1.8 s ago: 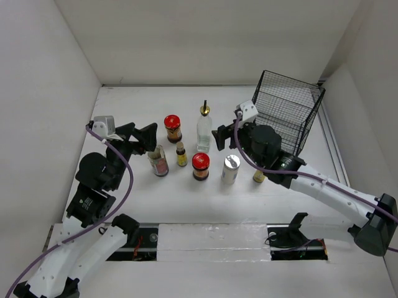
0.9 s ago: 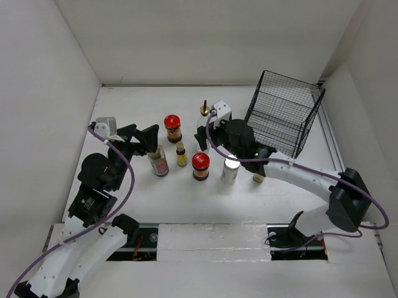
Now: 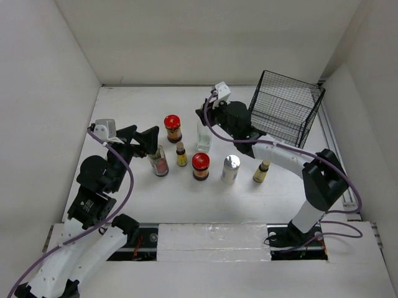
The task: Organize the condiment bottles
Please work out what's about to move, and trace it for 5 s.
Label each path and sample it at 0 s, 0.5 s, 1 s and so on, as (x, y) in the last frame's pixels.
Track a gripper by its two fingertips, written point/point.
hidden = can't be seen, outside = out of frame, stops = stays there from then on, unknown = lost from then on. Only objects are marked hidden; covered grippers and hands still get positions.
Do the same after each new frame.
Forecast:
clear glass bottle with gold spout: (204, 130) (205, 108) (250, 76) (286, 55) (286, 61) (279, 72) (273, 86) (271, 94) stops
robot's left gripper: (136, 125)/(157, 126) (136, 125)/(157, 126) (136, 125)/(157, 126) (137, 125)/(157, 127) (139, 125)/(159, 127) (139, 125)/(160, 126) (139, 125)/(160, 126) (137, 125)/(158, 127) (135, 125)/(156, 126) (130, 126)/(151, 123) (128, 127)/(149, 122)
robot's right gripper: (196, 110)/(203, 106) (198, 89)/(205, 86) (252, 20)/(263, 20) (293, 11)/(304, 12) (287, 28)/(296, 27) (278, 35)/(285, 34) (270, 58)/(277, 57) (268, 64)/(277, 63) (276, 44)/(295, 41) (237, 104)/(240, 103) (203, 162)/(217, 147)

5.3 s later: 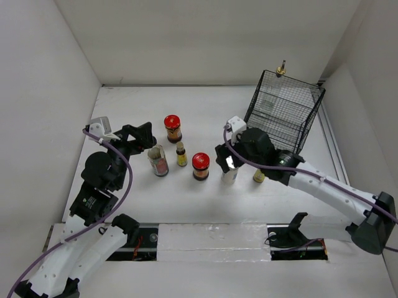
white shaker with silver lid: (231, 169) (231, 169) (231, 169) (265, 108) (281, 94) (283, 98) (285, 101) (282, 105) stops
robot's right gripper: (216, 160)/(234, 147) (221, 167)/(239, 156) (225, 164)/(237, 158) (257, 101)/(274, 99) (298, 67)/(314, 69) (295, 69)/(310, 71) (285, 88)/(298, 90) (277, 90)/(295, 93) (272, 84)/(277, 84) (201, 160)/(214, 144) (194, 169)/(206, 154)

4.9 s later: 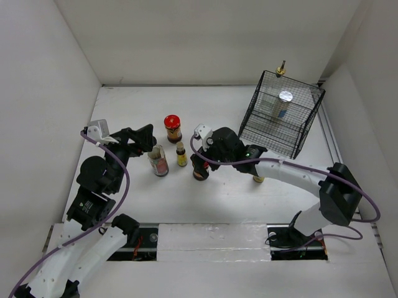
red-lidded sauce jar: (200, 166) (232, 140) (269, 110) (307, 92) (313, 90) (310, 92) (306, 100) (301, 107) (296, 112) hidden (296, 112)
robot's left gripper: (130, 127)/(150, 124) (130, 127)/(150, 124) (131, 127)/(151, 125) (130, 128)/(150, 125) (130, 128)/(150, 125) (131, 128)/(151, 125) (132, 127)/(152, 125) (132, 127)/(152, 125) (132, 127)/(152, 125) (129, 127)/(149, 124) (120, 132)/(137, 122)
robot's right gripper: (194, 170)/(207, 155) (195, 164)/(206, 153) (250, 108)/(268, 103) (306, 76)/(325, 79) (310, 74)/(328, 77) (311, 70)/(329, 73) (305, 85)/(322, 88) (299, 94)/(314, 98) (295, 91)/(315, 96) (274, 84)/(275, 84) (165, 149)/(174, 133)

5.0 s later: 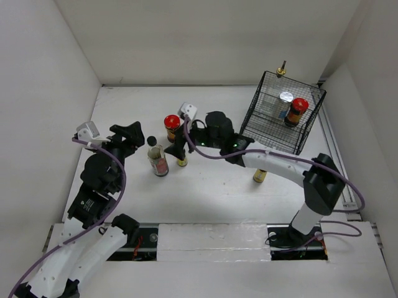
black-capped bottle with red label: (157, 159) (157, 159) (154, 163) (185, 117) (248, 95) (272, 88) (271, 89) (266, 99) (263, 105) stops
robot's right gripper: (165, 149)/(174, 132) (147, 151)/(154, 136) (143, 147)/(146, 141) (178, 96)/(184, 91) (252, 67)/(261, 66) (274, 59)/(283, 59) (276, 61)/(285, 61) (269, 76)/(277, 77) (262, 84)/(275, 85) (263, 68)/(286, 70) (184, 113)/(200, 102)

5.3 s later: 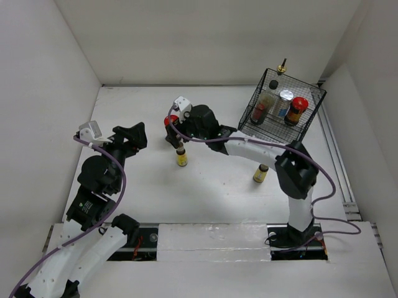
red-lidded sauce jar: (173, 129) (174, 126) (176, 124) (232, 107) (285, 99) (286, 100) (282, 103) (278, 110) (277, 115) (277, 118) (278, 119)
robot's left gripper: (123, 130)/(141, 122) (123, 130)/(141, 123) (124, 130)/(142, 123) (125, 130)/(143, 123) (127, 129)/(146, 122) (128, 129)/(147, 122) (129, 129)/(147, 123) (130, 129)/(148, 122) stops
robot's right gripper: (167, 137)/(181, 124) (163, 129)/(177, 119) (168, 121)/(180, 113) (242, 78)/(258, 74) (282, 87)/(299, 88) (284, 89)/(300, 92) (282, 84)/(299, 87) (274, 99)/(290, 101) (272, 104)/(289, 108) (281, 98)/(284, 98) (258, 156)/(276, 157)

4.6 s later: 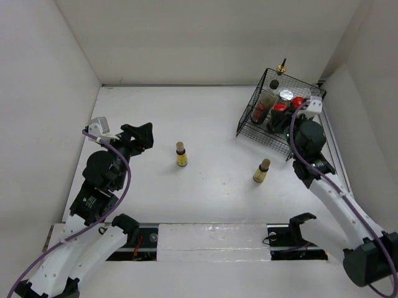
small yellow-label bottle: (261, 171) (261, 171) (263, 162) (290, 124) (297, 117) (293, 124) (290, 127) hidden (290, 127) stops
small yellow-label bottle: (181, 155) (181, 155) (181, 155) (181, 155) (181, 155) (181, 155) (181, 155) (181, 155) (181, 155) (190, 149) (236, 112)
robot's right gripper: (273, 109)/(277, 110) (257, 158)/(275, 159) (263, 162)/(270, 162) (293, 103)/(301, 105) (308, 104)/(315, 107) (296, 114)/(303, 117) (296, 107)/(307, 111) (212, 126)/(224, 117) (174, 163)/(184, 147) (179, 149)/(183, 145) (246, 102)/(253, 101)

